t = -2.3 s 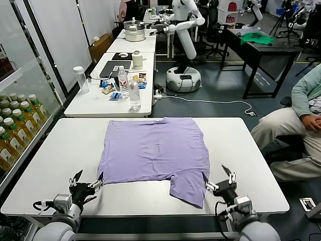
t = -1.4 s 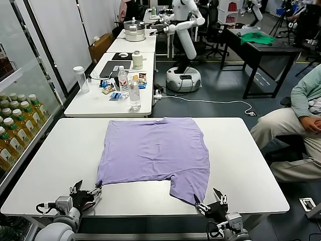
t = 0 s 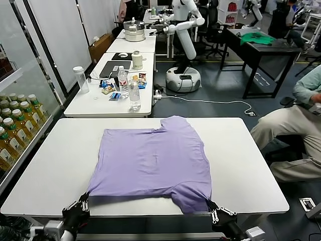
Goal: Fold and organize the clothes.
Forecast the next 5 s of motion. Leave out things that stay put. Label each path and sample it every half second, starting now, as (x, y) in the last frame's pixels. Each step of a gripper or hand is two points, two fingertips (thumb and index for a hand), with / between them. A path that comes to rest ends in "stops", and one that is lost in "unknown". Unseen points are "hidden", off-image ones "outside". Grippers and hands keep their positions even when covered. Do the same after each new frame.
purple T-shirt: (155, 164) (153, 159) (152, 155) (151, 153) (151, 152) (151, 152) (151, 152) (151, 152) (150, 153) (149, 156) (149, 166)
robot's left gripper: (87, 193)/(88, 193) (87, 189)/(89, 189) (89, 174)/(91, 174) (92, 164)/(93, 164) (93, 161)/(95, 161) (81, 162)/(92, 162) (77, 167)/(97, 167) (82, 173)/(96, 173) (89, 176)/(92, 176) (88, 179)/(89, 179) (84, 191)/(86, 191)
robot's right gripper: (206, 199)/(204, 200) (205, 180)/(203, 180) (200, 165)/(198, 166) (200, 160)/(199, 160) (200, 160)/(197, 160) (206, 158)/(192, 160) (211, 166)/(193, 169) (208, 173)/(197, 175) (204, 177)/(203, 177) (209, 184)/(208, 184) (212, 197)/(210, 197)

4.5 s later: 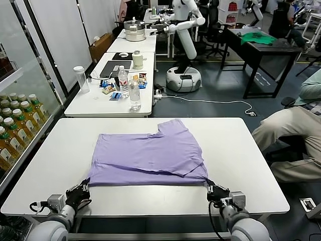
purple T-shirt: (149, 156) (149, 166) (149, 171) stops
robot's left gripper: (88, 179)/(89, 179) (84, 191)/(86, 191) (74, 188)/(85, 189) (71, 162)/(91, 164) (77, 151)/(95, 152) (82, 145)/(99, 146) (85, 143)/(101, 144) (90, 144)/(100, 145) (95, 144)/(99, 144) (92, 142)/(102, 143) (90, 143)/(106, 145)
robot's right gripper: (209, 184)/(208, 184) (212, 197)/(210, 197) (217, 182)/(205, 185) (207, 146)/(188, 149) (196, 126)/(179, 128) (192, 126)/(177, 126) (191, 128)/(176, 128) (186, 129)/(179, 129) (183, 130)/(182, 130) (187, 127)/(181, 127) (189, 129)/(175, 129)

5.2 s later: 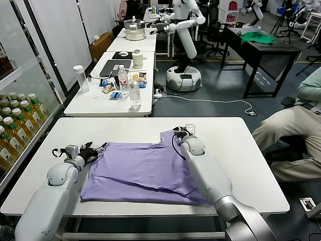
purple T-shirt: (149, 171) (149, 171) (149, 170) (149, 170) (149, 170) (149, 170) (148, 170) (148, 172) (147, 177) stops
robot's left gripper: (92, 143)/(106, 145) (97, 143)/(101, 144) (97, 142)/(98, 142) (97, 141)/(104, 141) (96, 143)/(106, 143) (101, 143)/(103, 143) (99, 142)/(100, 142) (98, 148)/(99, 148) (96, 156)/(97, 156) (97, 160)/(98, 160) (86, 159)/(94, 160)
robot's right gripper: (189, 130)/(176, 130) (184, 131)/(180, 131) (183, 131)/(182, 131) (183, 131)/(182, 131) (183, 131)/(182, 131) (184, 130)/(183, 130) (187, 129)/(186, 129) (193, 135)/(192, 135) (192, 146)/(191, 146) (195, 152)/(193, 152) (202, 154)/(192, 155)

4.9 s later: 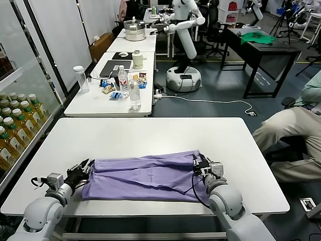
purple T-shirt: (147, 178) (147, 178) (147, 178) (140, 178) (103, 175) (105, 175) (108, 174) stops
robot's left gripper: (89, 160)/(94, 161) (85, 166)/(101, 165) (84, 173)/(99, 171) (93, 173)/(97, 173) (48, 159)/(50, 159) (58, 150)/(60, 150) (115, 153)/(116, 153) (92, 147)/(105, 147) (71, 169)/(91, 167) (78, 172)/(91, 170) (84, 172)/(86, 172)
robot's right gripper: (200, 154)/(192, 155) (206, 154)/(188, 157) (206, 155)/(187, 158) (205, 155)/(186, 158) (206, 151)/(187, 154) (208, 151)/(189, 155) (208, 153)/(189, 156) (207, 152)/(188, 155) stops

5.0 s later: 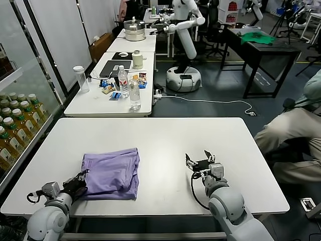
purple T-shirt: (108, 175) (104, 172) (99, 169) (123, 179) (123, 179) (123, 179) (137, 175) (151, 171) (158, 169) (160, 169) (163, 169)
human hand: outside outside (319, 122)/(318, 127) (320, 125)/(318, 128) (319, 130)/(316, 134) (305, 134)/(299, 140) stops
robot's left gripper: (84, 172)/(86, 172) (35, 152)/(36, 152) (83, 148)/(85, 148) (109, 140)/(122, 143) (66, 139)/(91, 141) (59, 141)/(84, 143) (57, 142)/(82, 144) (57, 144)/(81, 145) (67, 145)/(90, 147) (72, 143)/(95, 146) (70, 140)/(94, 144)
robot's right gripper: (205, 152)/(186, 155) (204, 151)/(186, 155) (206, 153)/(188, 156) (204, 151)/(185, 155) (172, 166)/(154, 171) (161, 180)/(147, 182) (152, 183)/(149, 183) (169, 160)/(168, 160) (191, 154)/(187, 155) (208, 143)/(192, 146) (219, 130)/(199, 134)

